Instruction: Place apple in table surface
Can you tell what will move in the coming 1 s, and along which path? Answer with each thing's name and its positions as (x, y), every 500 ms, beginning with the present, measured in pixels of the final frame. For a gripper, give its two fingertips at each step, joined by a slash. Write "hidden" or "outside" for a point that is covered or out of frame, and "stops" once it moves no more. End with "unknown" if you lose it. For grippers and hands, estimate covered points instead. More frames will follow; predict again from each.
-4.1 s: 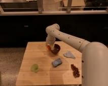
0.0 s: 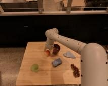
robot's right gripper: (48, 53)/(46, 52) (48, 53)/(46, 52) (50, 56)/(43, 53)

